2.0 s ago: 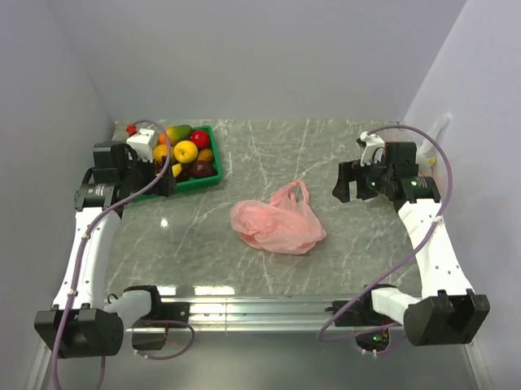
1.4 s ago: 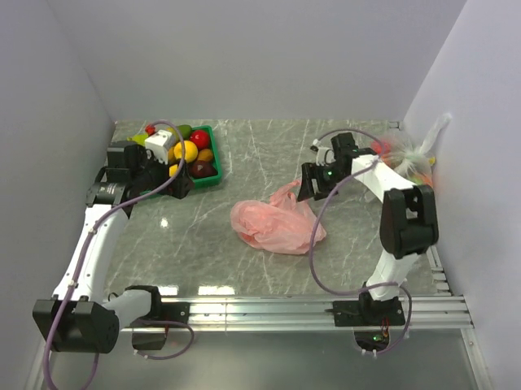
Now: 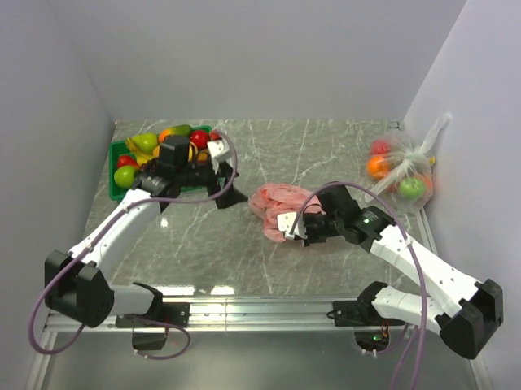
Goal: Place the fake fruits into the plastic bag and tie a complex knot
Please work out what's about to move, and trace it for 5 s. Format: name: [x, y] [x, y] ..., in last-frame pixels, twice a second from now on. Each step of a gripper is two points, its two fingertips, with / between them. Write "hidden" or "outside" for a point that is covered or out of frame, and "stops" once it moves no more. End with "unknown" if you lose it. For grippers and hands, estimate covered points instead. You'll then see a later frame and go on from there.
pink plastic bag: [287, 210] [293, 214] [297, 212] [302, 210] [290, 195] [287, 182] [278, 181] [263, 183] [255, 187] [255, 188] [251, 183]
robot's left gripper: [238, 175]/[247, 197] [262, 189]/[263, 214] [277, 209]/[272, 229] [280, 220]/[280, 220] [255, 163]/[255, 163] [224, 135]/[224, 135] [240, 157]/[240, 157] [244, 155]/[244, 155] [239, 156]/[239, 156] [236, 161]/[236, 161] [211, 146]/[222, 172]
robot's right gripper: [295, 233]/[295, 233] [298, 233]/[298, 233] [299, 234]/[299, 234] [301, 236]/[301, 236] [314, 243]/[314, 243] [339, 230]/[339, 229] [334, 228]/[338, 199] [298, 191]/[311, 167] [291, 203]/[308, 196] [286, 202]/[293, 204] [287, 190]/[287, 190]

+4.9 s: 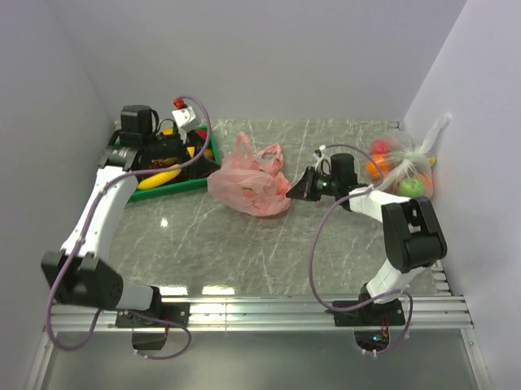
pink plastic bag: [251, 182] [253, 184] [256, 183] [265, 193] [266, 194] [266, 192] stops
robot's left gripper: [209, 144]/[220, 166] [241, 170]/[246, 196] [213, 191]/[213, 191] [247, 235]/[243, 253] [223, 180]/[233, 196] [213, 176]/[232, 194] [169, 149]/[196, 154] [141, 145]/[166, 147] [147, 151]/[169, 155] [152, 153]/[173, 157] [165, 138]/[187, 145]
robot's right gripper: [287, 194]/[287, 194] [288, 192]/[288, 192] [311, 184]/[311, 184] [316, 176]/[316, 175] [302, 117]/[320, 111] [275, 189]/[299, 188] [282, 198]/[282, 198] [284, 175]/[284, 175] [282, 178]/[282, 178] stops

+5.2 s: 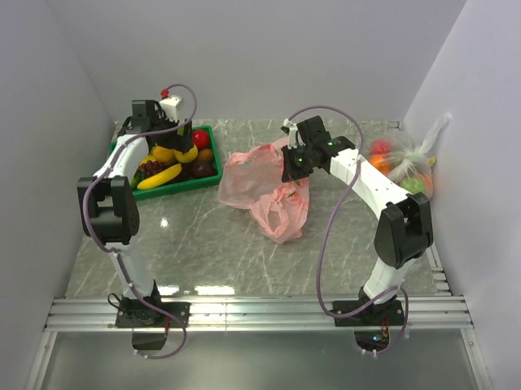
yellow apple: [186, 151] [186, 151] [185, 152] [185, 153] [186, 152] [189, 150] [204, 152] [234, 166] [253, 182] [258, 198] [260, 202]
robot's left gripper: [171, 139]/[193, 145] [175, 146]/[197, 153] [177, 148]/[194, 153] [175, 149]/[197, 155] [179, 150]/[199, 156] [179, 143]/[199, 149] [187, 145]/[206, 153] [225, 160]/[238, 173] [235, 162]/[252, 178] [191, 149]/[213, 156] [191, 164]/[213, 168]
robot's right gripper: [284, 180]/[284, 180] [285, 181]/[285, 181] [284, 183]/[284, 183] [285, 183]/[285, 183] [286, 183]/[286, 183] [286, 185]/[286, 185] [284, 185]/[284, 185] [280, 187]/[280, 187] [279, 189]/[279, 189] [284, 191]/[284, 191] [287, 192]/[287, 192]

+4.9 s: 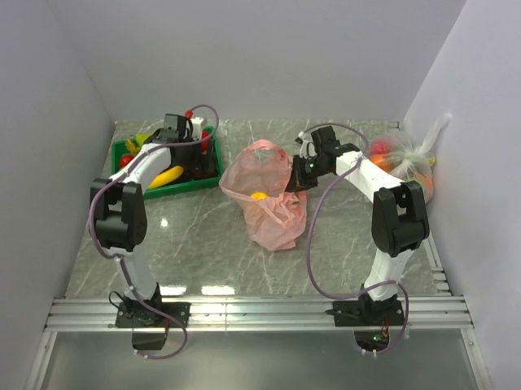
pink plastic bag: [266, 193] [267, 193] [268, 193] [268, 193] [268, 193] [267, 193] [265, 191] [265, 190] [264, 189] [259, 181] [263, 179]
yellow apple: [260, 202] [260, 202] [260, 202] [260, 202] [260, 202] [260, 202] hidden hidden hidden [268, 201] [282, 210]
dark maroon fruit: [204, 171] [204, 171] [205, 170] [209, 157] [234, 159] [253, 184] [246, 187] [243, 188] [243, 188] hidden [260, 191]
robot's left gripper: [190, 164]/[213, 168] [193, 168]/[216, 172] [198, 168]/[213, 171] [193, 149]/[209, 153] [227, 152]/[240, 162] [240, 162]/[256, 174] [237, 165]/[254, 177] [208, 160]/[228, 167] [218, 185]/[226, 186] [218, 158]/[218, 158] [205, 154]/[225, 162]
robot's right gripper: [287, 192]/[287, 192] [287, 192]/[287, 192] [288, 192]/[288, 192] [289, 192]/[289, 192] [288, 191]/[288, 191] [285, 190]/[291, 191] [284, 183]/[293, 184] [278, 172]/[287, 173] [280, 177]/[281, 177] [299, 164]/[299, 164] [290, 167]/[290, 167]

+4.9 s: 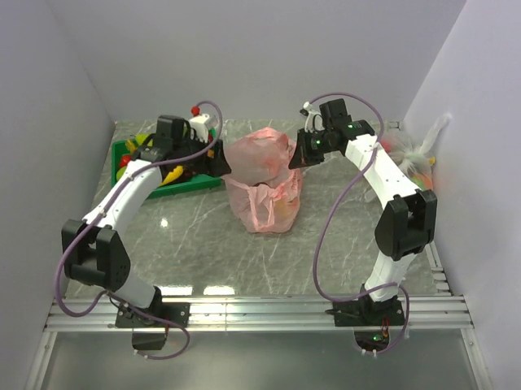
green and orange mango: hidden hidden [177, 136] hidden hidden [174, 126] [205, 125] [251, 159] [244, 178] hidden hidden
robot's left gripper: [211, 163]/[230, 170] [180, 128]/[198, 146] [176, 126]/[190, 146] [175, 132]/[188, 151] [175, 135]/[185, 149] [172, 115]/[185, 129] [198, 111]/[210, 132] [250, 151]/[255, 169] [248, 140]/[258, 164] [191, 127]/[209, 135] [194, 153]/[211, 155]

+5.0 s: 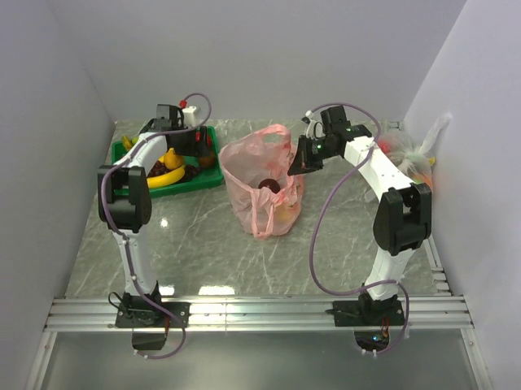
brown kiwi: [208, 158] [208, 158] [207, 160] [206, 157] [206, 154] [205, 133] [243, 155] [256, 176] [255, 178] stops
robot's left gripper: [194, 153]/[210, 155] [196, 155]/[212, 158] [197, 158]/[211, 161] [197, 159]/[211, 163] [197, 158]/[208, 160] [193, 139]/[204, 141] [237, 150]/[245, 156] [235, 151]/[250, 159] [189, 126]/[212, 126] [185, 138]/[208, 134] [186, 147]/[208, 143]

